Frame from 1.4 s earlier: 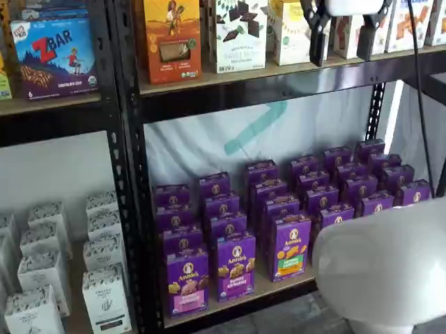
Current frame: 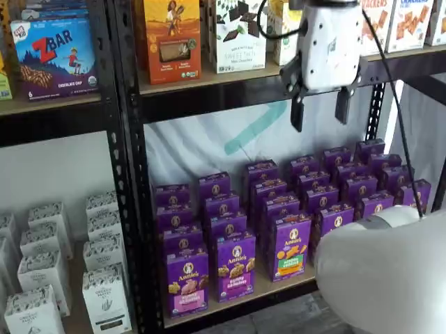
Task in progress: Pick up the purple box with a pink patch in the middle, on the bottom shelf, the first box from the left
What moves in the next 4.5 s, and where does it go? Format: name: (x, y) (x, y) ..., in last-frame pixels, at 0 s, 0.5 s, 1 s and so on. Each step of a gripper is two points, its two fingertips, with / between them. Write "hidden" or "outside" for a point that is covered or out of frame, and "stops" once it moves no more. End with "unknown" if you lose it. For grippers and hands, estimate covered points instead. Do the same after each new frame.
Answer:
robot gripper: (298, 131)/(343, 123) (285, 170)/(326, 163) (277, 204)/(316, 197) (271, 231)/(307, 224) (263, 251)/(298, 242) (254, 264)/(290, 255) (240, 270)/(275, 261) (228, 272)/(262, 264) (219, 272)/(253, 265) (212, 276)/(245, 267)

